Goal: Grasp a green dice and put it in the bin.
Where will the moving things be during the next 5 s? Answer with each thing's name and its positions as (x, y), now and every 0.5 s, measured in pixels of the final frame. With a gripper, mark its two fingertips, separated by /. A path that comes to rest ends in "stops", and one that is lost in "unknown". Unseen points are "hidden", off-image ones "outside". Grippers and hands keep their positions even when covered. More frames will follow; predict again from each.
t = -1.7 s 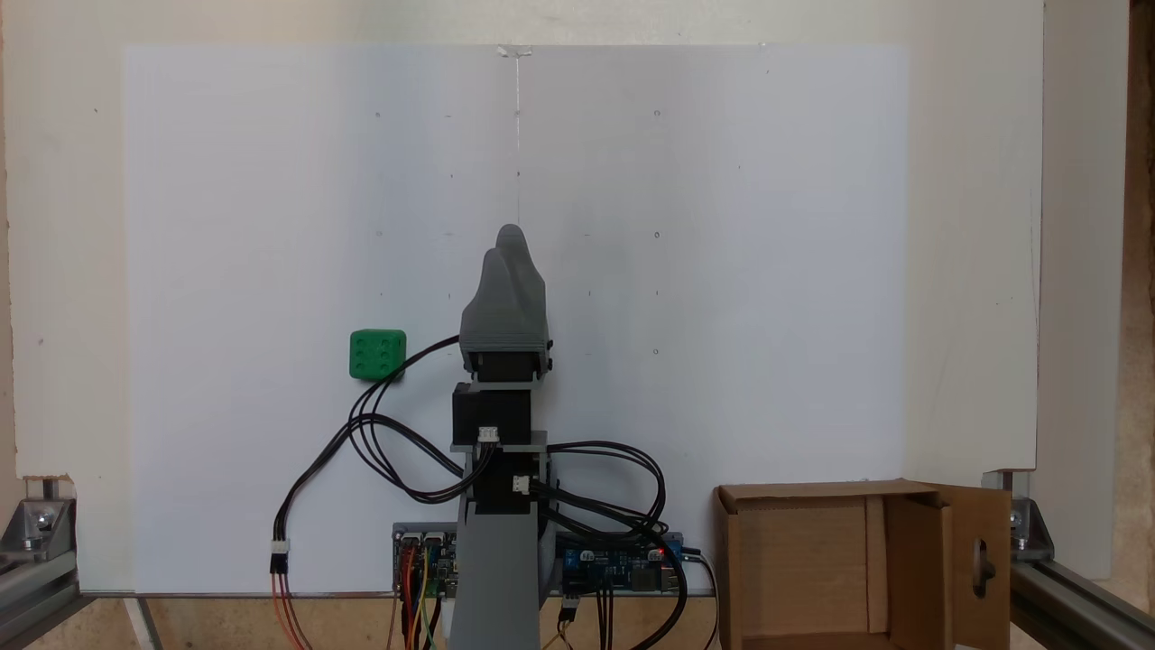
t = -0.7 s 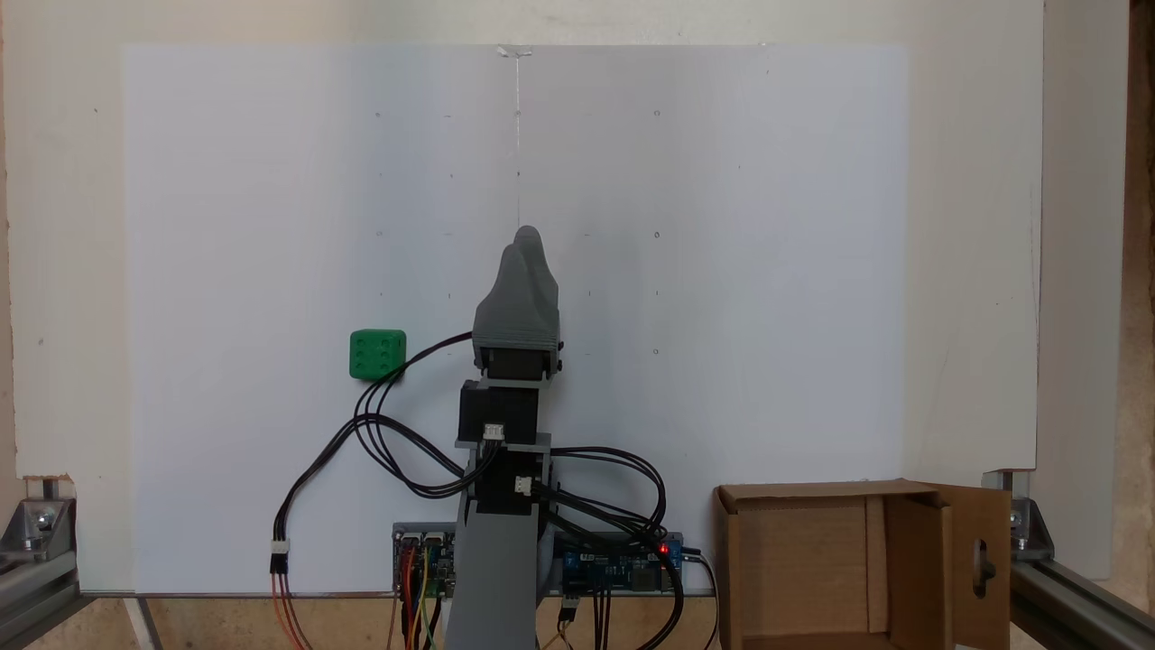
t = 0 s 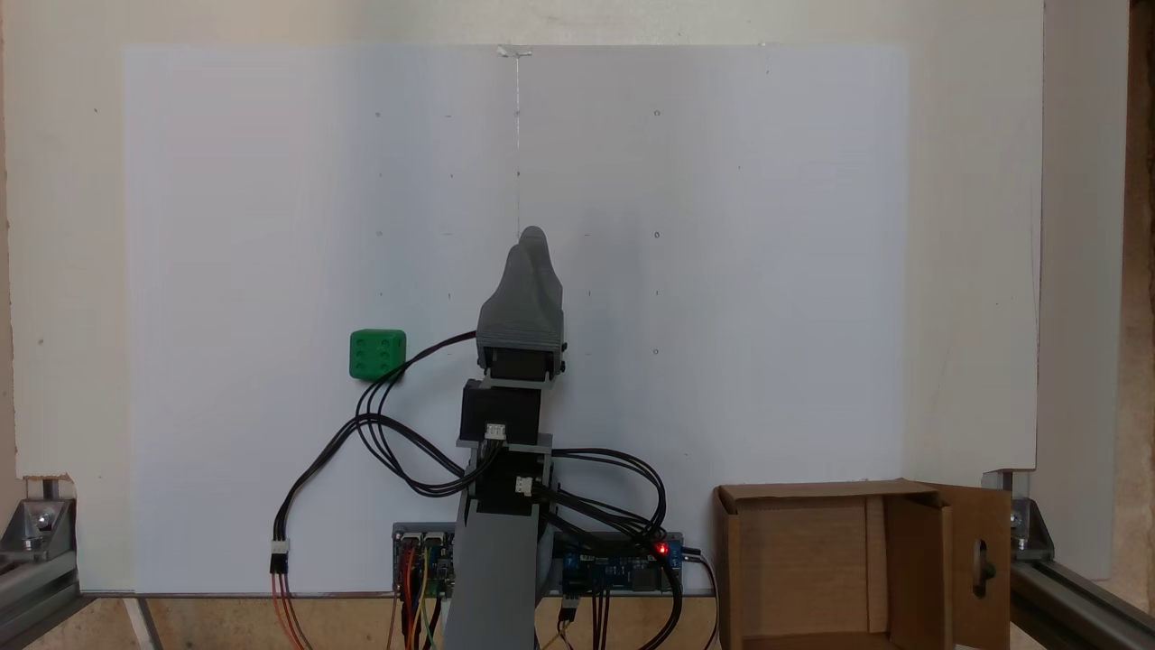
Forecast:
grey robot gripper: (518, 246)/(534, 229) (511, 223)/(522, 237) (505, 201)/(510, 244) (446, 245)/(457, 313) (428, 294)/(440, 365) (422, 298)/(434, 371) (420, 297)/(427, 372) (411, 292)/(404, 372) (381, 282)/(378, 365) (365, 279)/(365, 364) (371, 287)/(371, 370)

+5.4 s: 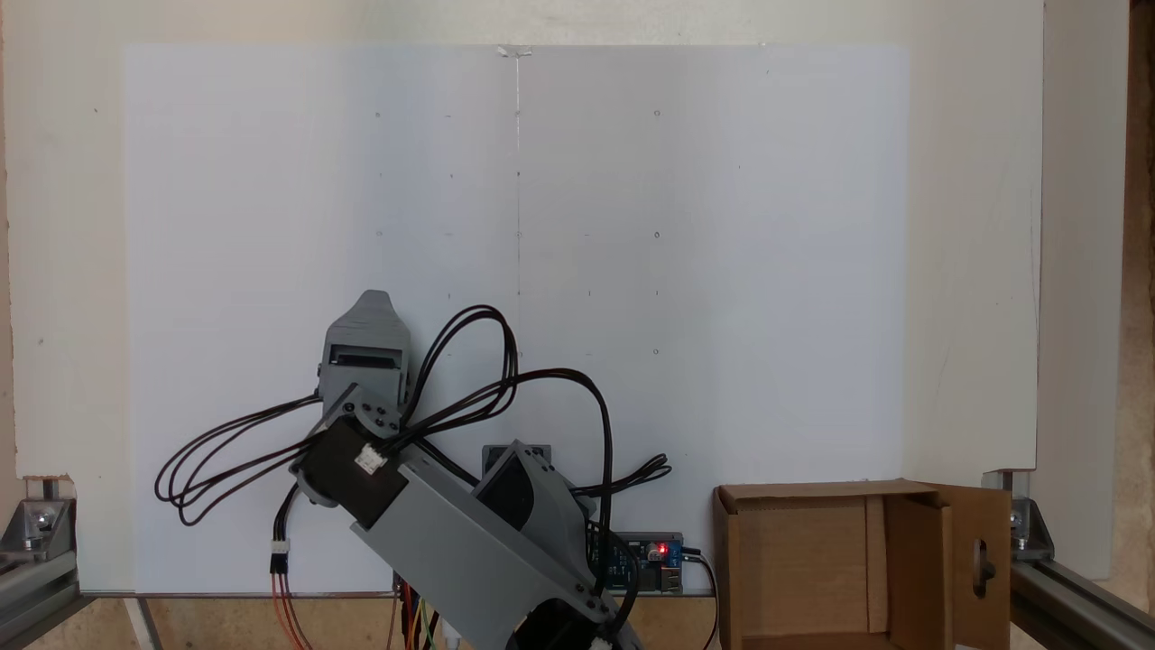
grey robot gripper: (375, 292)/(375, 376) (386, 300)/(374, 381) (404, 312)/(375, 386) (402, 318)/(370, 386) (394, 318)/(365, 385) (387, 316)/(360, 384) (382, 313)/(357, 383) (381, 311)/(356, 383) (372, 305)/(351, 380) (374, 302)/(354, 379) (379, 309)/(361, 383)

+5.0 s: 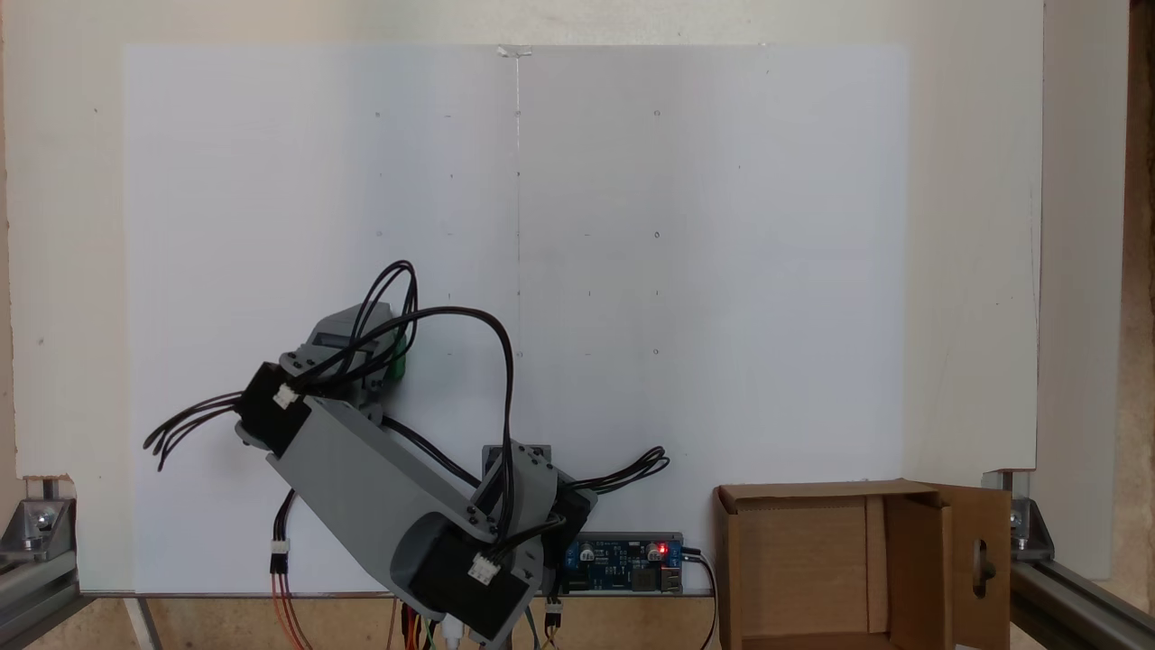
green dice: (377, 354) (377, 354) (378, 359) (378, 367) (375, 367) hidden hidden hidden hidden (823, 563) (818, 559)
grey robot gripper: (379, 309)/(361, 383) (384, 309)/(365, 385) (384, 325)/(365, 387) (382, 341)/(366, 390) (398, 326)/(381, 374) (440, 288)/(424, 336) (517, 304)/(497, 347) (644, 402)/(614, 435) (772, 499)/(732, 522) (905, 573)/(836, 588) (956, 445)/(866, 482)

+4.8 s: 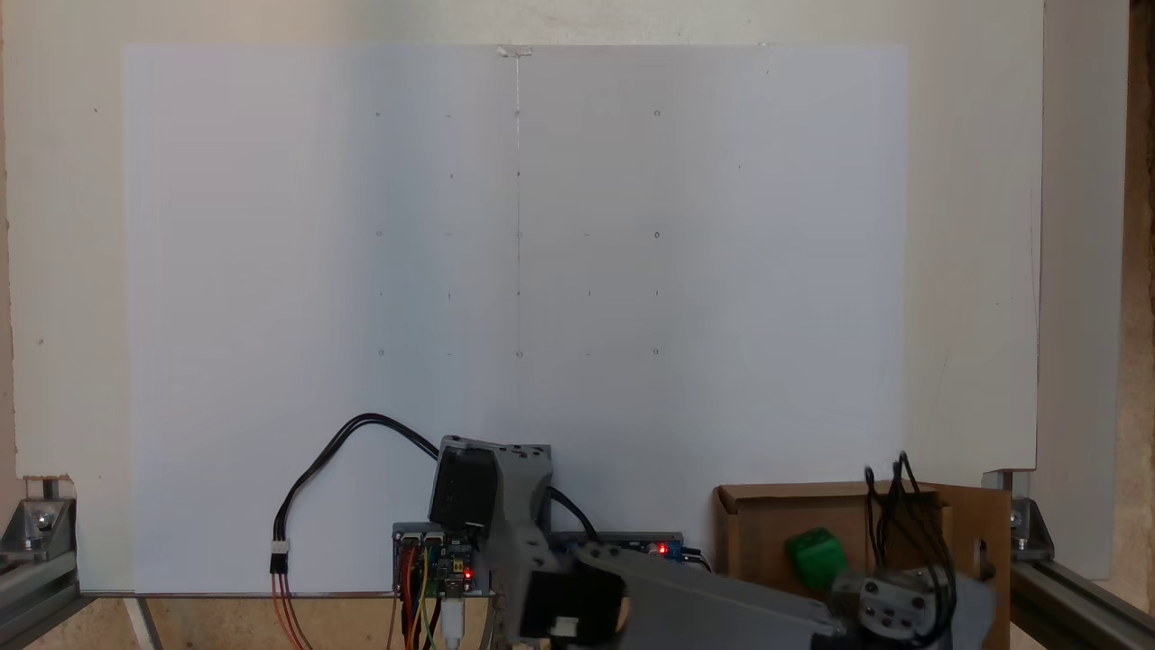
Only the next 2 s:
grey robot gripper: (989, 596)/(884, 608) (906, 218)/(837, 292) (547, 143)/(545, 208) (537, 173)/(539, 213) (527, 204)/(533, 218)

